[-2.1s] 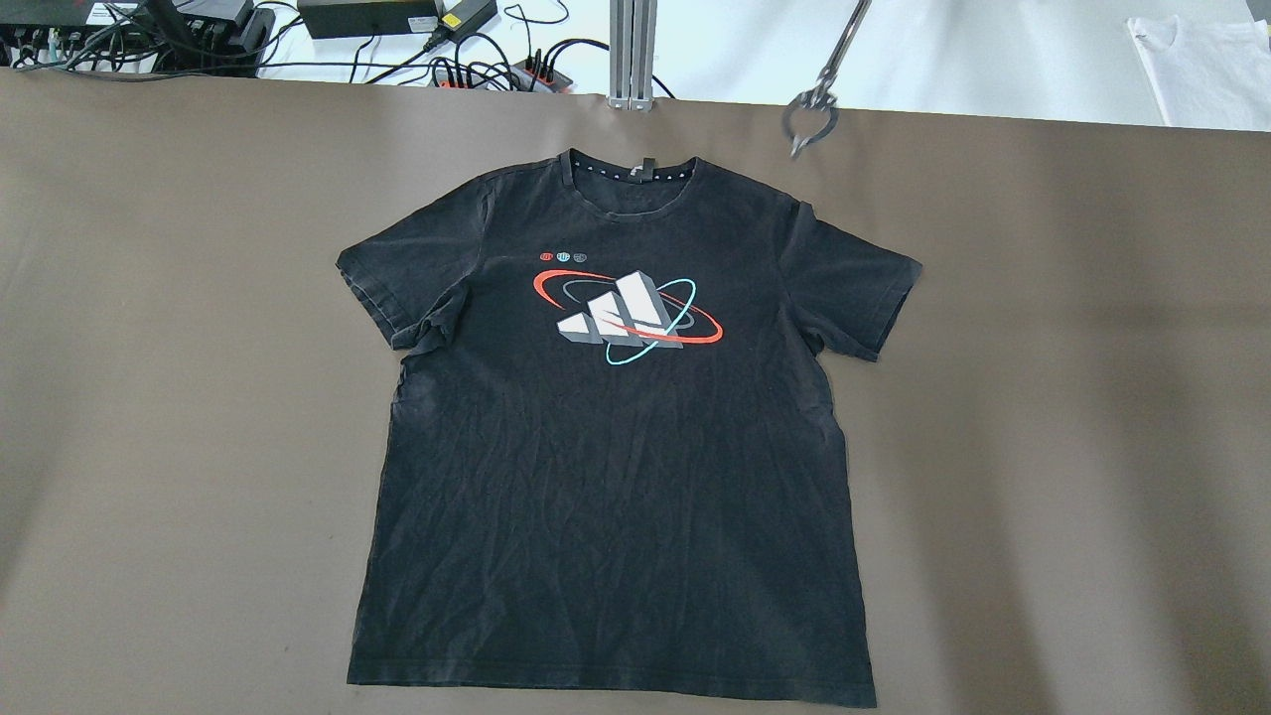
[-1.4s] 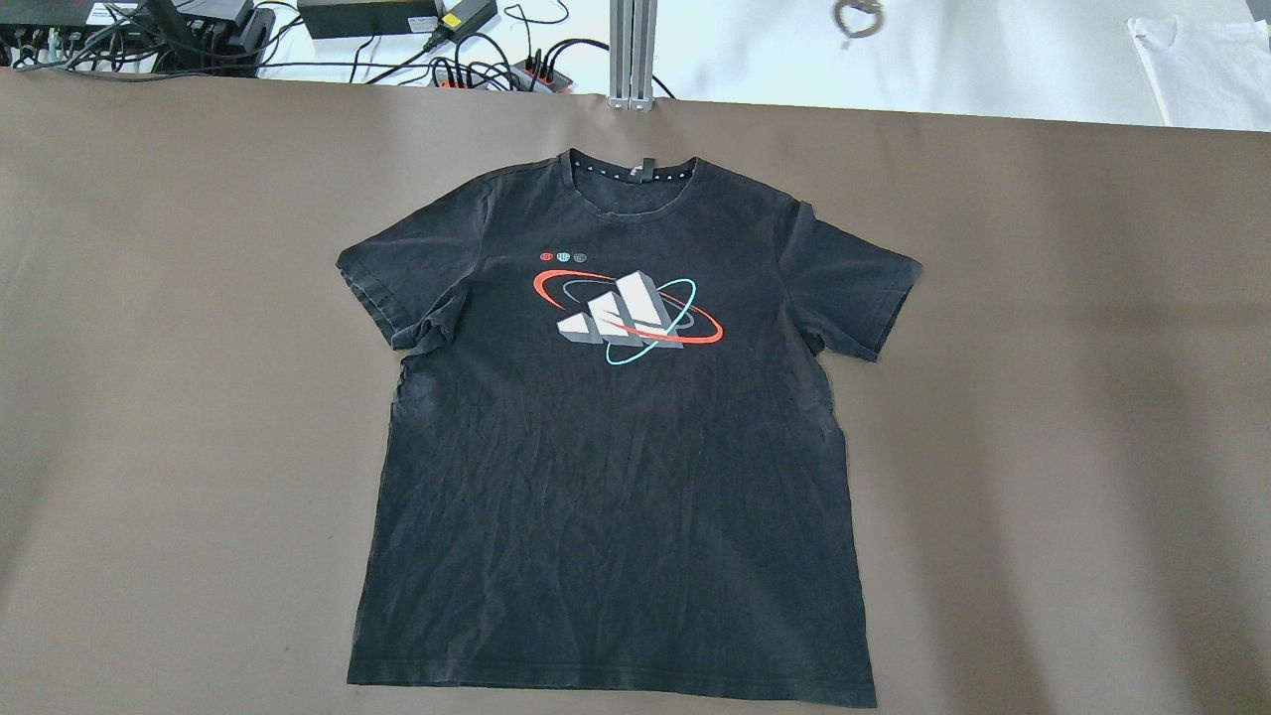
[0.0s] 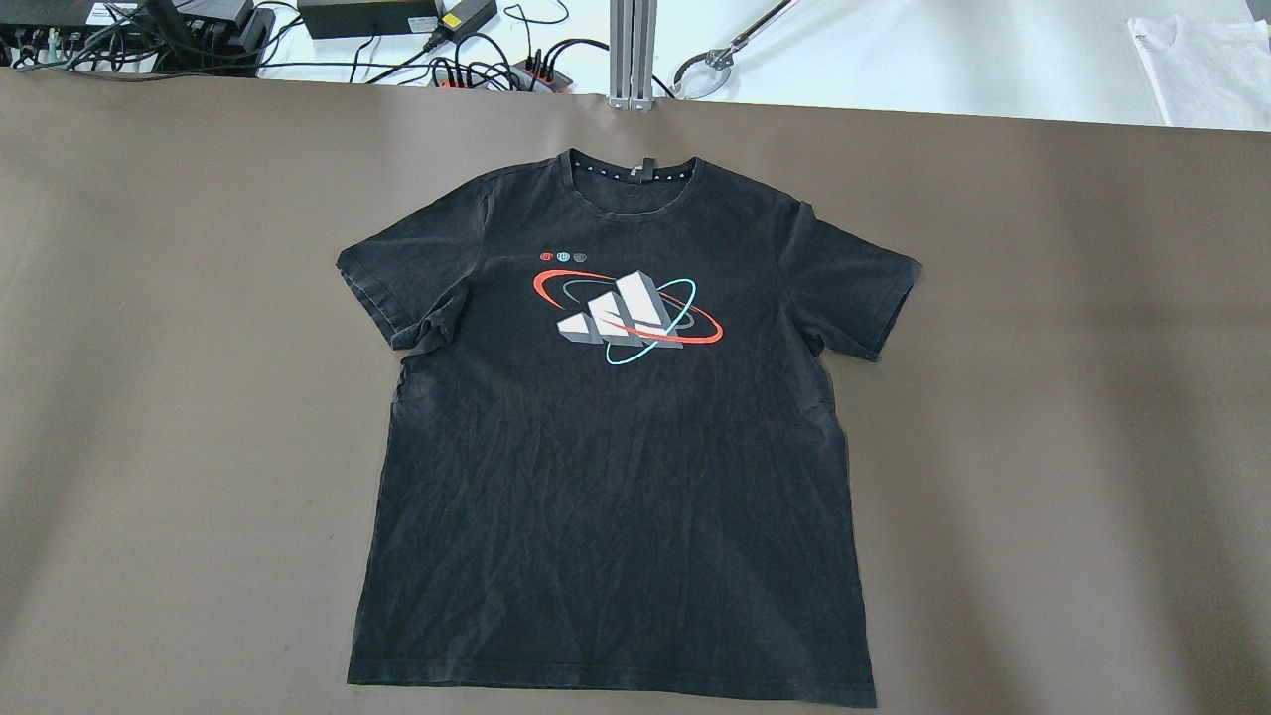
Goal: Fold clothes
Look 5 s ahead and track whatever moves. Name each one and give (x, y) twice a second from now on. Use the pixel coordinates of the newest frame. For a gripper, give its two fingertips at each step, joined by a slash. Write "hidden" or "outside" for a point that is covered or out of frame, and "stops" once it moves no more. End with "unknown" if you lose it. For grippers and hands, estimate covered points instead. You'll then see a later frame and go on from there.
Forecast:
metal reacher claw tool: (733, 48) (759, 50) stops
robot's left gripper: outside outside (45, 133)/(121, 174) (226, 186)/(289, 213) (314, 222)/(367, 242) (341, 238)/(376, 252) (342, 244)/(370, 255) (344, 247)/(363, 255) (352, 252)/(352, 252) (375, 239)/(376, 239) (469, 229)/(470, 229)
robot's right gripper: outside outside (1197, 258)/outside (1019, 265)/(1093, 256) (986, 277)/(1057, 269) (984, 279)/(1054, 271) stops

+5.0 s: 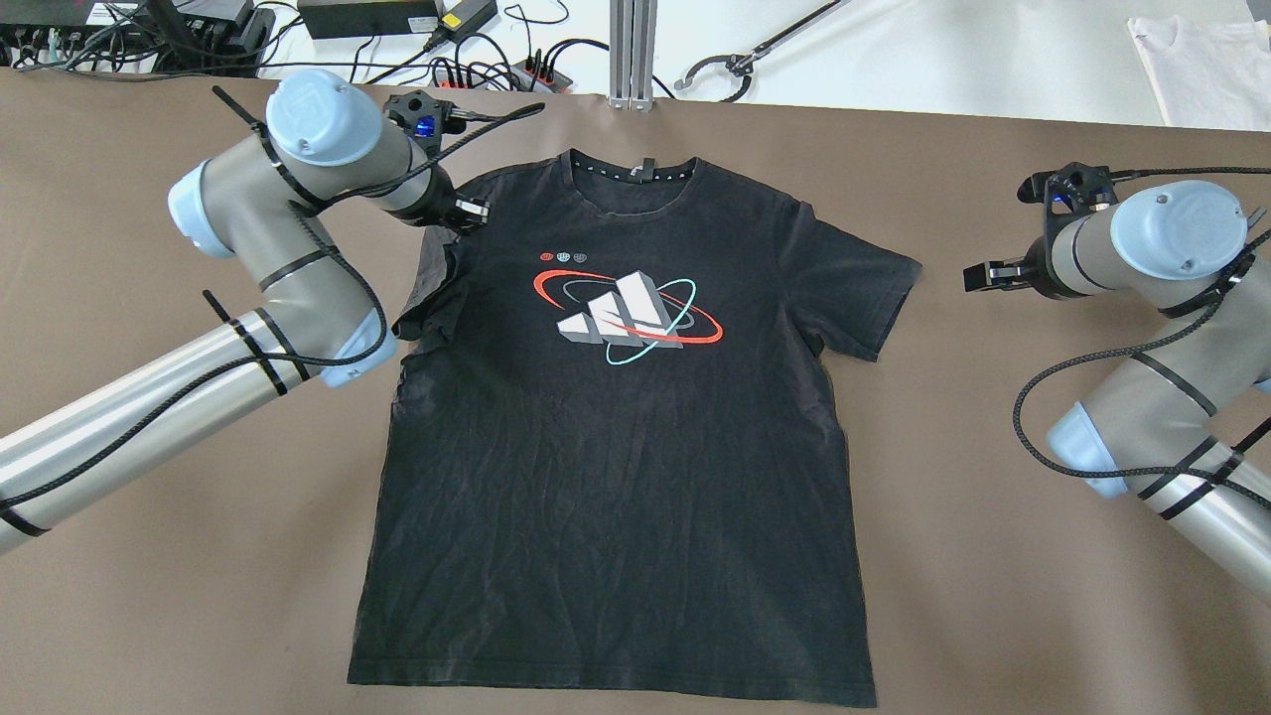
robot's left gripper: (467, 229)/(468, 229) (548, 250)/(549, 250) (563, 260)/(564, 260) (566, 247)/(607, 249) (554, 243)/(621, 247) (552, 245)/(619, 249) (550, 244)/(617, 249) (551, 243)/(618, 248) (531, 222)/(598, 230) (506, 213)/(572, 222) (497, 209)/(562, 220)
robot's right gripper: (977, 281)/(1047, 274) (978, 281)/(1048, 275) (974, 284)/(1044, 277) (953, 270)/(1021, 265) (913, 247)/(975, 249) (898, 254)/(950, 256) (904, 259)/(921, 260) (901, 249)/(901, 249) (849, 220)/(850, 221) (719, 224)/(720, 224) (674, 244)/(676, 245)

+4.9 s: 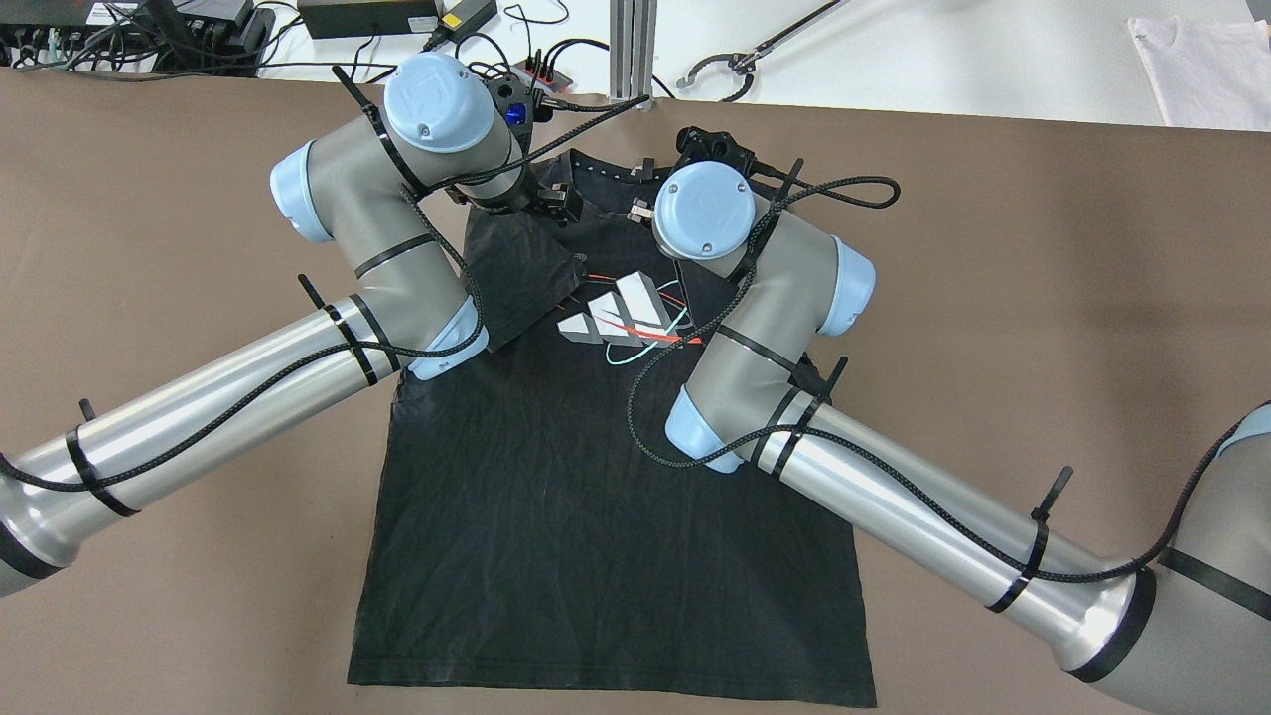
robot's left gripper: (498, 209)/(563, 220) (492, 207)/(559, 214) (476, 297)/(545, 287) (416, 461)/(486, 446) (369, 614)/(435, 600) (331, 672)/(400, 660) (349, 676)/(387, 671) (365, 679)/(375, 678) stops
robot's right gripper: (673, 237)/(674, 237) (686, 260)/(729, 270) (741, 361)/(808, 374) (749, 498)/(812, 519) (773, 595)/(836, 619) (788, 606)/(852, 629) (787, 606)/(852, 630) (789, 607)/(854, 631) (815, 615)/(880, 638) (841, 649)/(904, 669) (854, 668)/(890, 679)

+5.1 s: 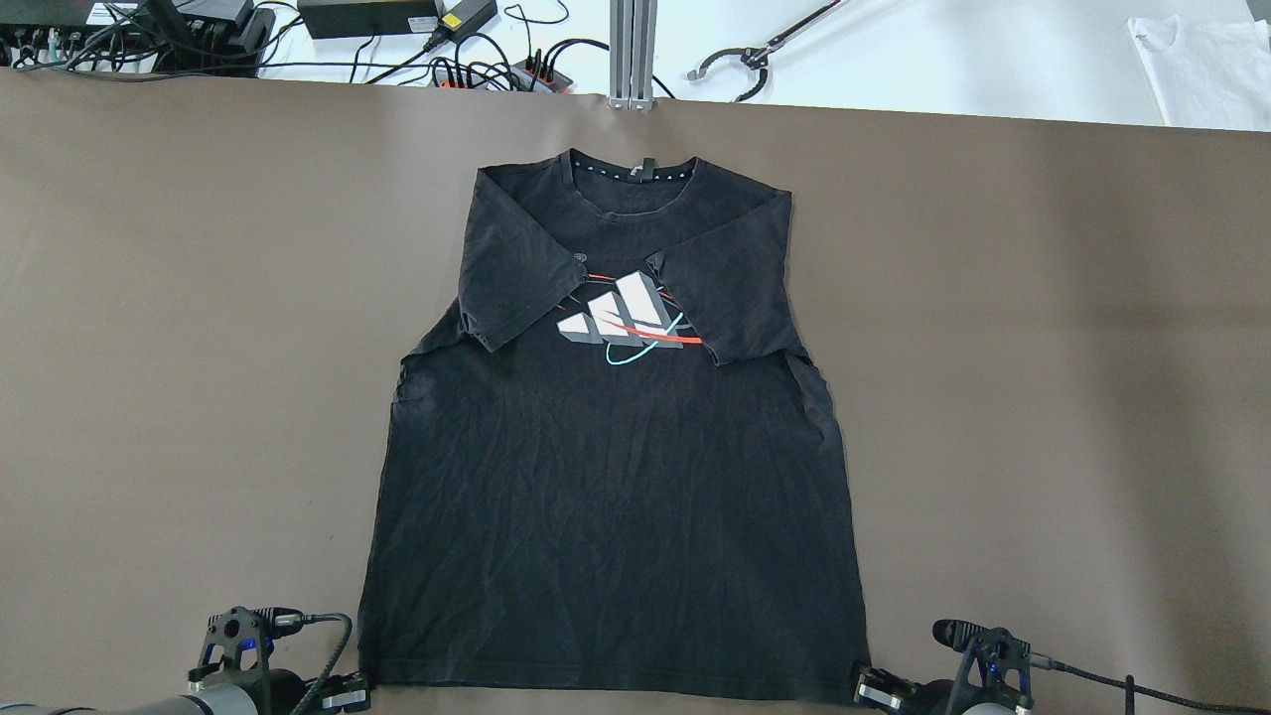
black printed T-shirt: (618, 443) (618, 443) (618, 443) (618, 443) (618, 443) (620, 437) (627, 412) (613, 447) (578, 536) (579, 552) (584, 514)
robot's left gripper: (371, 679)/(373, 678) (372, 677)/(374, 677) (372, 678)/(374, 677) (372, 678)/(374, 678) (373, 675)/(375, 674) (382, 621)/(384, 621) (391, 504)/(394, 503) (354, 499)/(357, 499) outside (265, 711)/(268, 711) (363, 466)/(365, 465)
robot's right gripper: (859, 671)/(883, 679) (856, 678)/(881, 686) (851, 683)/(885, 694) (855, 684)/(877, 691) (861, 682)/(861, 682) (830, 660)/(830, 660) (829, 578)/(830, 578) (866, 589)/(866, 589) outside outside (862, 600)/(862, 600)

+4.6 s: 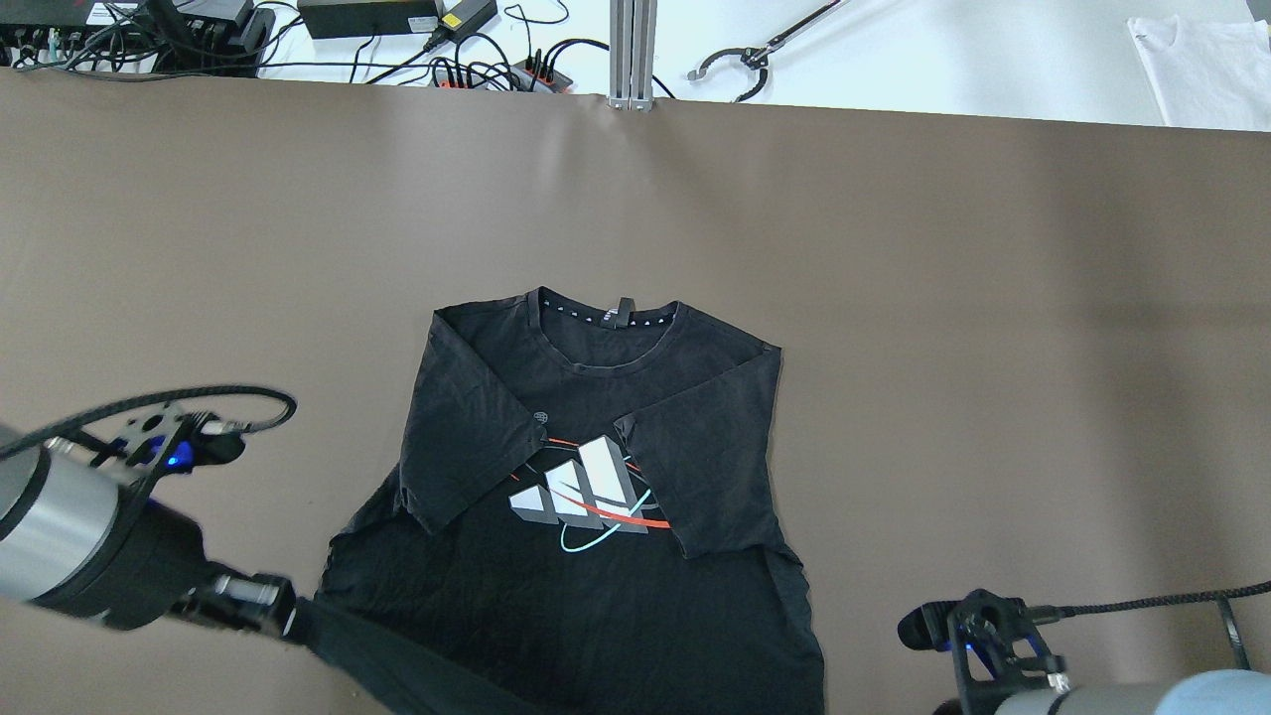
black printed T-shirt: (584, 546) (584, 502) (581, 459) (581, 444) (583, 433) (584, 425) (584, 425) (584, 425) (584, 425) (570, 417) (576, 376)
robot's left gripper: (301, 640)/(303, 640) (363, 423)/(366, 423) (348, 316)/(350, 316) (373, 267)/(375, 267) (376, 251)/(402, 250) (300, 306)/(364, 311) (302, 430)/(362, 446) (310, 452)/(358, 466) (338, 467)/(341, 468) (329, 400)/(331, 400) (377, 252)/(378, 253)
robot's right gripper: outside (872, 551)/(873, 551) (868, 445)/(868, 446) (854, 404)/(854, 404) (839, 381)/(858, 385) (814, 367)/(883, 383) stops

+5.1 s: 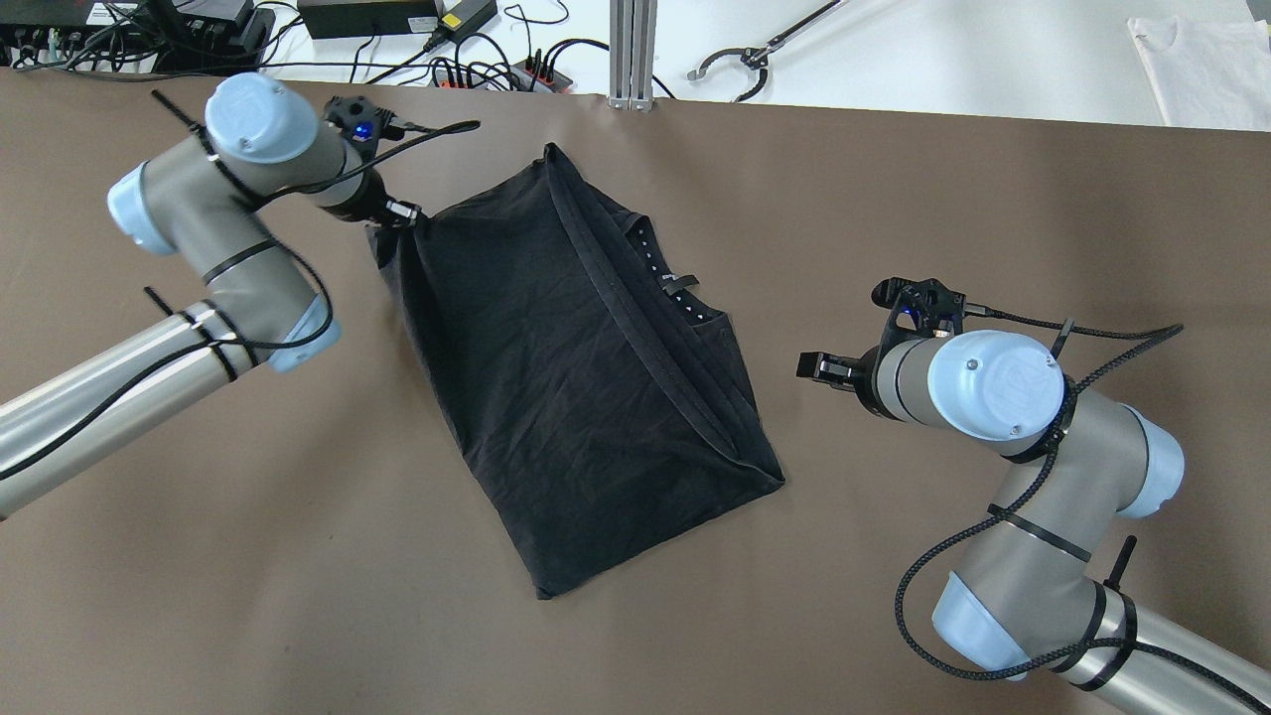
black printed T-shirt: (578, 367) (586, 351) (584, 346) (584, 346) (584, 346) (584, 346) (596, 382) (604, 411) stops
robot's left gripper: (397, 226)/(398, 226) (464, 164)/(466, 164) (426, 123)/(465, 137) (400, 116)/(461, 139) (393, 125)/(454, 147) (393, 127)/(454, 149) (393, 128)/(454, 149) (389, 133)/(450, 155) (386, 136)/(447, 157) (381, 143)/(442, 164) (376, 147)/(437, 168)
robot's right gripper: (814, 372)/(883, 388) (807, 369)/(875, 387) (761, 369)/(820, 397) (733, 400)/(780, 435) (725, 424)/(752, 444) (721, 432)/(737, 445) (728, 493)/(730, 495) (724, 549)/(728, 551) (701, 538)/(754, 548) (678, 559)/(748, 560) (667, 597)/(712, 594)

